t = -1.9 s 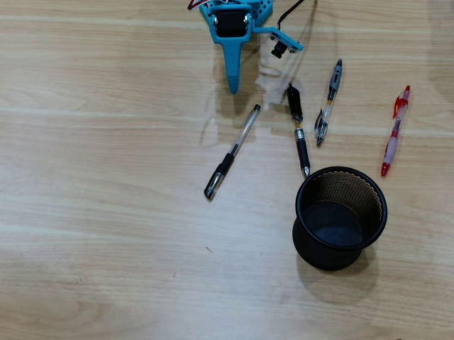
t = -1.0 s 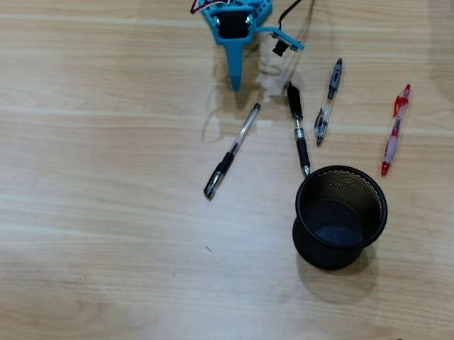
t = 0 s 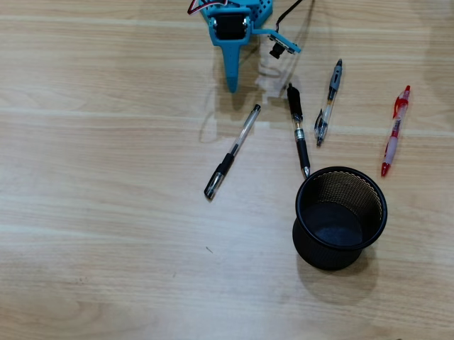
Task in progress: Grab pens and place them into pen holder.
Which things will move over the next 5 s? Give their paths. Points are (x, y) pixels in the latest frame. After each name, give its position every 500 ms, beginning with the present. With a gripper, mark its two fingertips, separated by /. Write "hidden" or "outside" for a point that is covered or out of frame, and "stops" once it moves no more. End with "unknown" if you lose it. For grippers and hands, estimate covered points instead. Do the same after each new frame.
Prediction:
clear pen with black cap: (232, 152) (232, 152) (232, 152) (232, 152) (232, 152) (232, 152) (233, 153) (235, 154) (236, 156) (264, 142) (309, 119)
blue robot gripper: (232, 92)/(233, 91) (222, 54)/(225, 53) (219, 48)/(224, 49) (219, 84)/(225, 86) (220, 118)/(236, 119) (222, 135)/(247, 138) (225, 142)/(247, 145) (228, 143)/(246, 146) (232, 144)/(245, 146) (259, 141)/(271, 140) (300, 134)/(317, 131)

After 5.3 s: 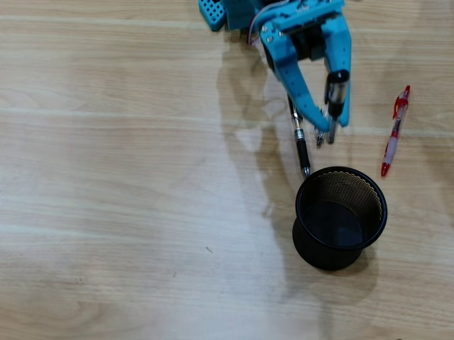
clear pen with black cap: (336, 105) (338, 170) (340, 224) (338, 228) (338, 228) (338, 228) (338, 228) (338, 228) (338, 229) (334, 236) (329, 247)
black mesh pen holder: (339, 217) (339, 217) (339, 217) (339, 217) (339, 217) (339, 217) (339, 217) (339, 217) (339, 218) (336, 224) (331, 234)
blue robot gripper: (326, 130)/(344, 125) (323, 170)/(349, 162) (317, 201)/(354, 189) (306, 129)/(328, 124) (302, 65)/(309, 66) (312, 64)/(319, 63) (309, 85)/(329, 78) (288, 112)/(327, 97) (293, 138)/(332, 120) (296, 155)/(334, 136) (289, 161)/(324, 145)

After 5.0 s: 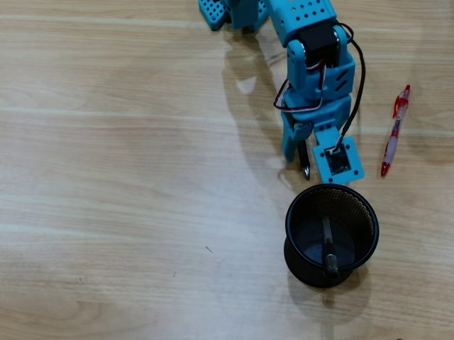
black retractable pen: (299, 131) (299, 131) (299, 131) (297, 132) (290, 134) (297, 128) (325, 99) (353, 69) (391, 145) (377, 204) (359, 231)
blue robot gripper: (289, 161)/(324, 145) (301, 93)/(318, 89) (299, 91)/(317, 87) (276, 117)/(302, 109) (277, 117)/(294, 113) (287, 111)/(298, 108) (302, 110)/(317, 107) (317, 109)/(336, 105) (347, 182)/(368, 176) (340, 216)/(359, 207) (339, 222)/(359, 214)

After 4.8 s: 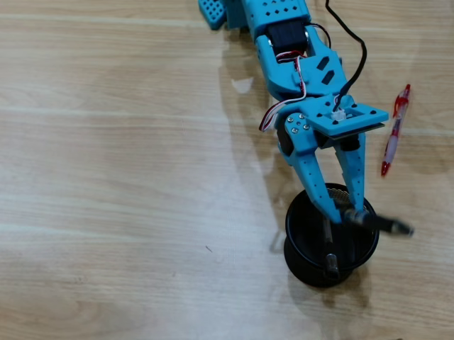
black retractable pen: (372, 221) (338, 247) stops
grey grip pen: hidden hidden (329, 103) (329, 103) (329, 103) (329, 103) (329, 103) (333, 103) (337, 103) (339, 102) (333, 97)
blue robot gripper: (338, 222)/(359, 213) (340, 222)/(358, 215) (318, 117)/(328, 116) (313, 48)/(320, 48) (333, 62)/(343, 62) (303, 68)/(343, 69) (316, 95)/(350, 97) (323, 95)/(349, 97) (329, 95)/(347, 96) (332, 95)/(344, 96) (324, 98)/(339, 95)

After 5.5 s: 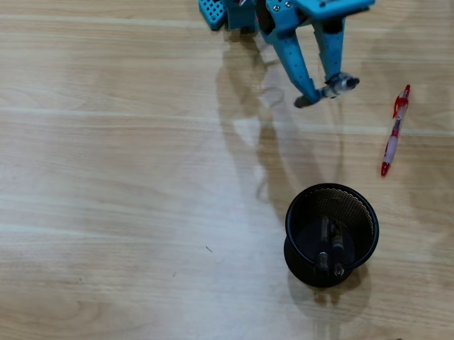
clear pen with black cap: (323, 246) (319, 245) (314, 245) stops
grey grip pen: (328, 91) (326, 153) (324, 214) (323, 239) stops
blue robot gripper: (315, 101)/(333, 95) (319, 148)/(344, 140) (323, 195)/(354, 185) (354, 170)/(379, 162) (404, 96)/(414, 94) (420, 94)/(428, 92) (399, 76)/(408, 76) (391, 87)/(409, 90) (386, 113)/(414, 114) (393, 125)/(413, 124) (389, 119)/(401, 120)

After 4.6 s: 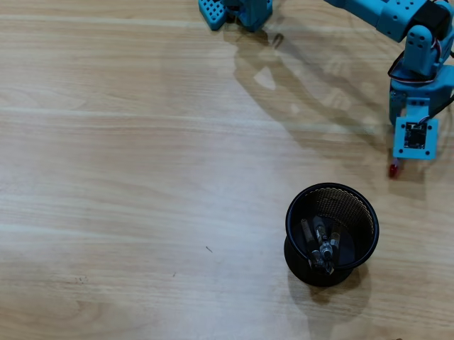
red pen: (403, 132) (392, 123) (343, 98) (337, 102) (343, 114) (339, 156) (322, 206) (304, 230) stops
blue robot gripper: (394, 127)/(413, 125) (388, 117)/(399, 118) (336, 95)/(348, 92) (327, 109)/(342, 105) (329, 132)/(347, 128) (325, 174)/(345, 168) (323, 189)/(340, 184) (303, 130)/(310, 131) (252, 52)/(257, 53) (228, 43)/(232, 43) (226, 80)/(228, 79)

